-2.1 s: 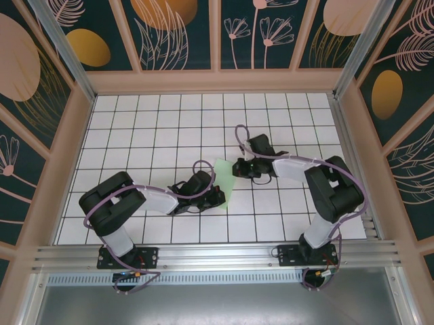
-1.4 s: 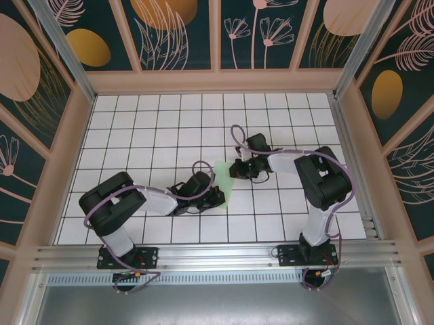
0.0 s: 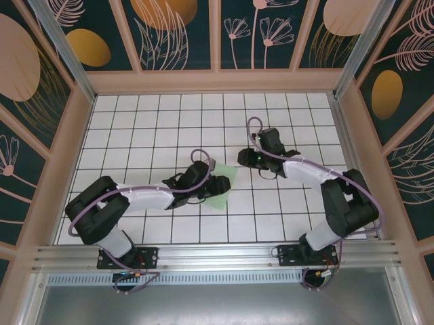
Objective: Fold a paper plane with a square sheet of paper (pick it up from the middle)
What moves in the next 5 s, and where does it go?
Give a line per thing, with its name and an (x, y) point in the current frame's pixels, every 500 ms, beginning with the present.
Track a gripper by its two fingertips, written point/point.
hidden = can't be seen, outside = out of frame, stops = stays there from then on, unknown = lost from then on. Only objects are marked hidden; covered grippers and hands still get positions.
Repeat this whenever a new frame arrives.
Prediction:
robot's left gripper: (222, 186)/(229, 184) (195, 185)/(210, 180) (184, 186)/(203, 179) (188, 191)/(205, 184) (200, 197)/(213, 188) (205, 197)/(217, 188) (204, 197)/(218, 189) (206, 197)/(221, 189) (208, 195)/(222, 188) (216, 188)/(229, 181) (219, 183)/(230, 176)
robot's right gripper: (240, 158)/(248, 159) (225, 168)/(234, 169) (219, 162)/(228, 162) (218, 158)/(227, 158) (219, 160)/(228, 161) stops

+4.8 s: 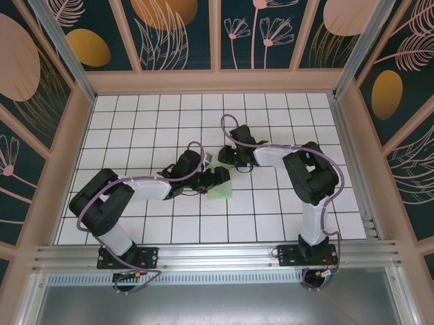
robot's left gripper: (219, 185)/(231, 178) (213, 190)/(224, 184) (220, 185)/(227, 181) stops
robot's right gripper: (222, 158)/(228, 160) (222, 158)/(228, 160) (222, 158)/(228, 160) (222, 162)/(228, 163) (230, 166)/(235, 168) (228, 176)/(232, 177) (226, 180)/(229, 180) (229, 179)/(229, 179) stops

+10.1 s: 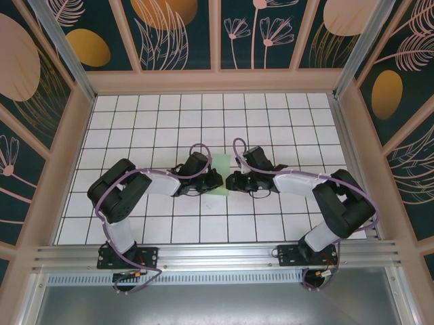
robot's right gripper: (227, 186)/(231, 186) (226, 188)/(229, 188) (226, 189)/(228, 190) (226, 192)/(229, 192) (227, 193)/(228, 193) (227, 193)/(228, 193) (226, 190)/(230, 191) (223, 187)/(225, 188) (223, 192)/(225, 192) stops

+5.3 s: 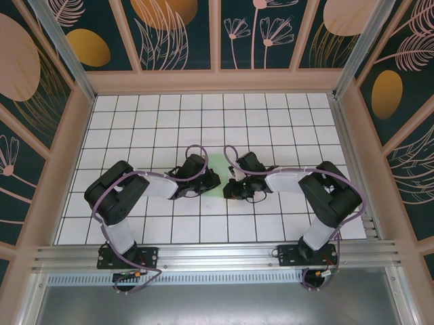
robot's left gripper: (218, 182)/(219, 181) (218, 182)/(219, 181) (218, 182)/(219, 181) (214, 179)/(216, 178) (204, 171)/(206, 170) (204, 160)/(207, 159) (213, 174)/(214, 174) stops
robot's right gripper: (224, 196)/(226, 196) (225, 191)/(226, 191) (225, 194)/(226, 194) (225, 194)/(226, 194) (225, 193)/(226, 193) (225, 193)/(226, 193) (222, 186)/(225, 186) (220, 183)/(222, 183) (218, 186)/(220, 186) (217, 186)/(218, 186) (223, 194)/(225, 194)

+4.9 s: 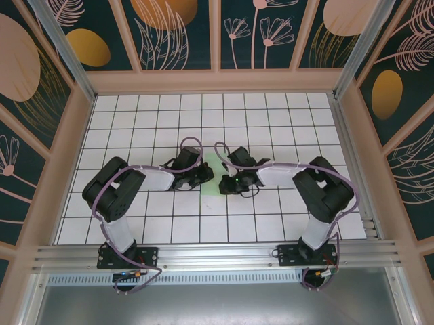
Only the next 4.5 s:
light green folded paper: (214, 174) (214, 174) (214, 174) (215, 174) (215, 173) (216, 172) (216, 172) (216, 170) (194, 150) (183, 149)
robot's left gripper: (211, 175)/(212, 175) (211, 175)/(213, 174) (212, 170)/(215, 168) (208, 175)/(212, 173) (207, 178)/(213, 174) (208, 178)/(214, 174) (212, 174)/(215, 172) (213, 171)/(213, 171) (196, 143)/(197, 143) (189, 150)/(190, 150)
robot's right gripper: (222, 192)/(223, 192) (227, 185)/(231, 185) (227, 171)/(236, 173) (224, 177)/(226, 178) (226, 176)/(226, 176) (229, 175)/(229, 175) (229, 175)/(229, 175) (235, 161)/(242, 164) (252, 153)/(267, 158) (264, 153)/(280, 161)

